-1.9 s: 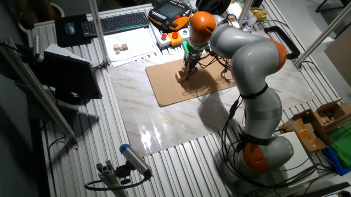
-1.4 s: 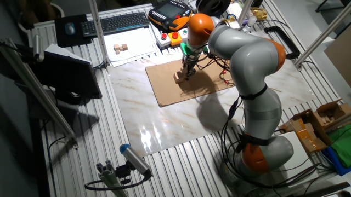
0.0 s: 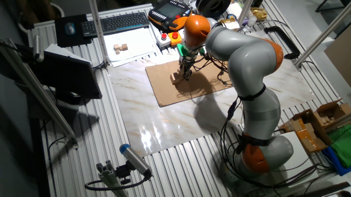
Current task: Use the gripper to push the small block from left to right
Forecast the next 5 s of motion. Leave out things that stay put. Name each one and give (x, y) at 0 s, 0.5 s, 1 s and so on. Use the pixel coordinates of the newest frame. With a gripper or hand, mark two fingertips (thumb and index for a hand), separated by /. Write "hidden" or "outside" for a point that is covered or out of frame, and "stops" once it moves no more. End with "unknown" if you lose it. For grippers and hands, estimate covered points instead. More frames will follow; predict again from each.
small wooden cube: (175, 78) (174, 78) (173, 79) (172, 79) (170, 79) (168, 80) (166, 80) (165, 81) (163, 81) stops
tall wooden block: (182, 74) (181, 74) (180, 74) (178, 75) (176, 75) (174, 76) (172, 76) (171, 76) stops
gripper: (181, 70)/(183, 76) (180, 70)/(182, 76) (179, 70)/(181, 76) (178, 70)/(181, 77) (176, 71)/(179, 78) (174, 71)/(177, 78) (172, 71)/(175, 78) (171, 72)/(173, 78) (170, 72)/(172, 79) stops

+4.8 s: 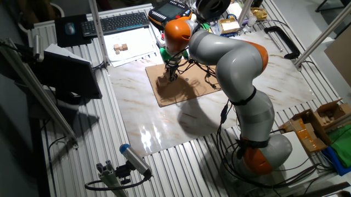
tall wooden block: (168, 77) (169, 76) (173, 74) (177, 72) (181, 71) (185, 66) (186, 64) (186, 63) (186, 64) (187, 66) (187, 68)
gripper: (168, 73)/(171, 79) (169, 72)/(173, 79) (173, 71)/(178, 77) (175, 71)/(181, 76) (178, 69)/(184, 74) (182, 65)/(188, 69) (183, 63)/(189, 67) (181, 63)/(188, 66) (182, 64)/(189, 67) (183, 65)/(190, 67) (182, 68)/(190, 70)

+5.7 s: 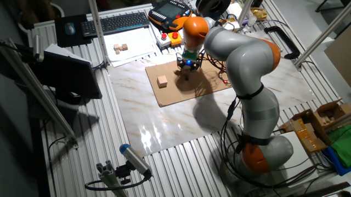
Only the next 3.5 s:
human hand: outside outside outside outside (124, 3)/(126, 7) (129, 7)/(131, 11) (134, 10)/(133, 17) (131, 11)/(128, 19)
gripper: (182, 69)/(189, 71) (181, 67)/(192, 70) (182, 62)/(193, 65) (184, 59)/(195, 61) (186, 60)/(196, 61) (187, 61)/(196, 62) (191, 62)/(192, 62) (192, 62)/(192, 62)

